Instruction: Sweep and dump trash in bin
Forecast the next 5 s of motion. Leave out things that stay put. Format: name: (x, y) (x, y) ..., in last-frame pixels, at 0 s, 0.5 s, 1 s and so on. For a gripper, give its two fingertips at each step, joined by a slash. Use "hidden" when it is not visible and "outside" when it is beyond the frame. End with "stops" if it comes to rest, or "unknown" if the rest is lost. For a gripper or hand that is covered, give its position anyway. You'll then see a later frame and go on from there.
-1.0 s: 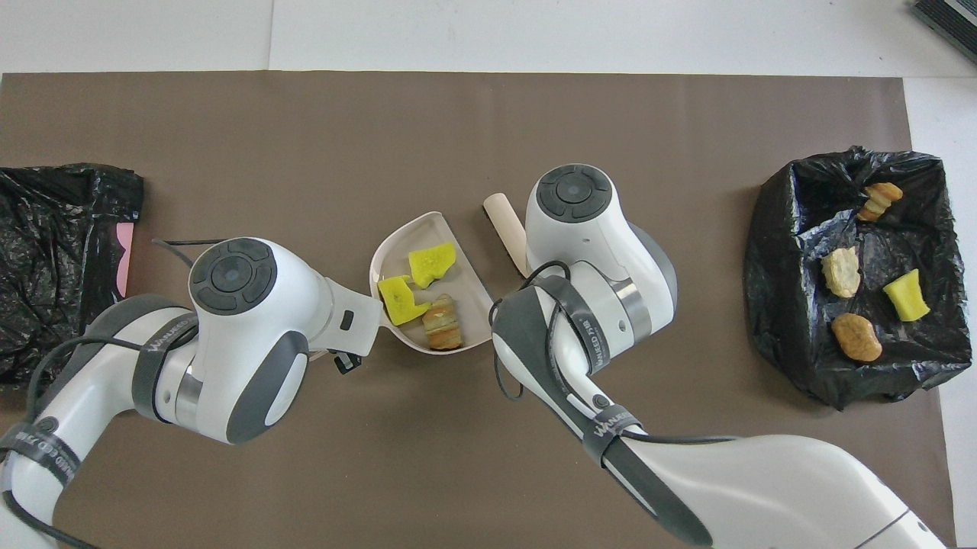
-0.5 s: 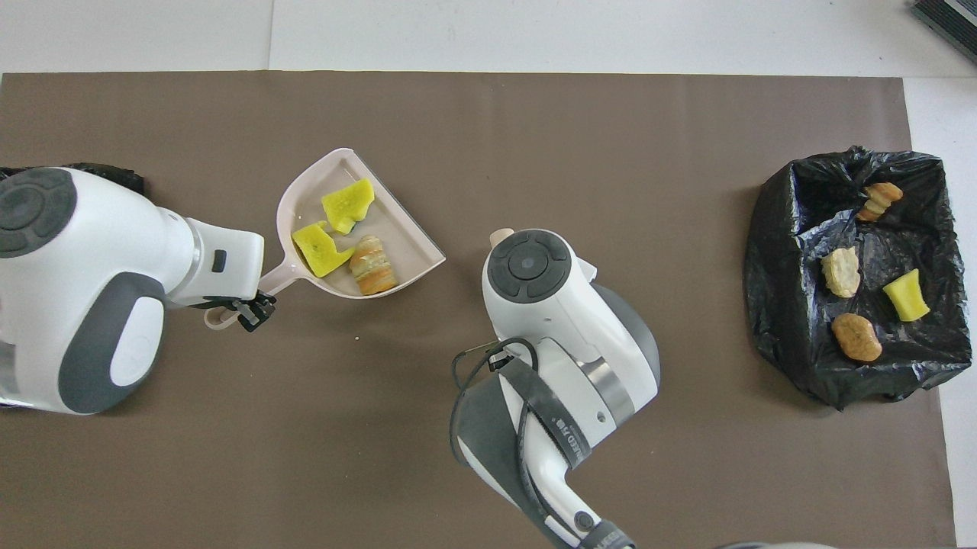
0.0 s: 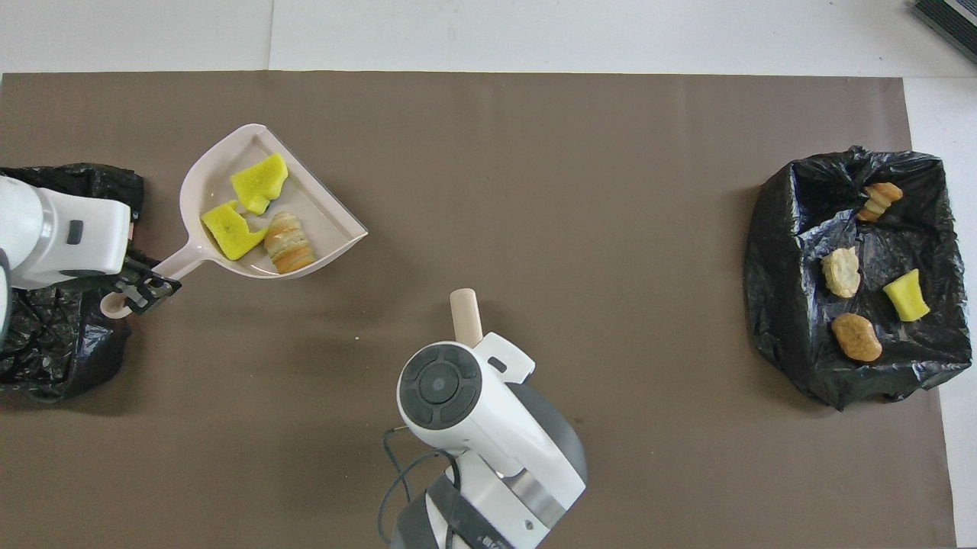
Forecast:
beige dustpan: (256, 210) (84, 231) (13, 273) (3, 305) hidden hidden (13, 231) (54, 198) (166, 162) (384, 155) (442, 178)
beige hand brush: (476, 387) (438, 428) (436, 438) hidden (437, 439) stops
yellow sponge piece: (259, 181) (77, 202) hidden (6, 252) (16, 265) (11, 265) (11, 265) (11, 265) (11, 265) hidden (11, 265)
yellow sponge piece: (232, 230) (48, 256) hidden hidden hidden (7, 305) (5, 300) (5, 300) (5, 300) hidden (5, 300)
striped bread piece: (287, 242) (108, 266) hidden hidden (23, 317) (47, 317) (47, 317) (47, 317) (47, 317) hidden (47, 317)
left gripper: (151, 290)/(142, 278) outside outside outside outside outside outside outside outside (369, 236)/(352, 233) (436, 252)/(419, 250)
right gripper: (472, 416)/(488, 413) (430, 455)/(448, 455) (424, 461)/(447, 461) (443, 422)/(468, 427) (519, 365)/(523, 388) (724, 255)/(731, 276) (860, 218)/(866, 238) (888, 217)/(894, 238) (904, 218)/(908, 239) (888, 226)/(893, 248) (886, 233)/(890, 254)

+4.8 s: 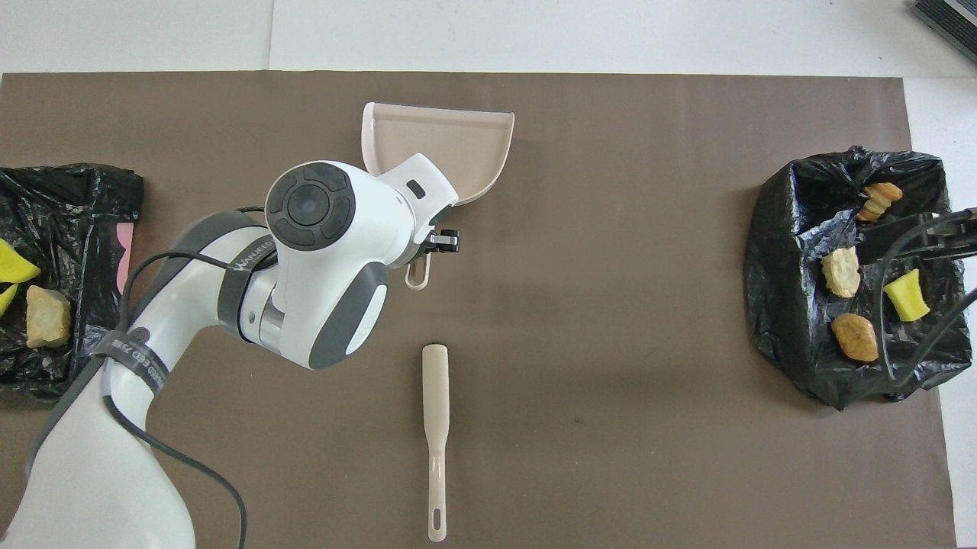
beige dustpan: (437, 169) (447, 187) (457, 203) stops
left gripper: (430, 244)/(414, 242) (441, 260)/(424, 258) (451, 273)/(433, 270) (459, 262)/(427, 257) (352, 260)/(334, 247) (251, 259)/(245, 239) (147, 264)/(144, 244) (48, 271)/(48, 250) (78, 277)/(79, 256) (79, 276)/(81, 255) (85, 265)/(86, 244)

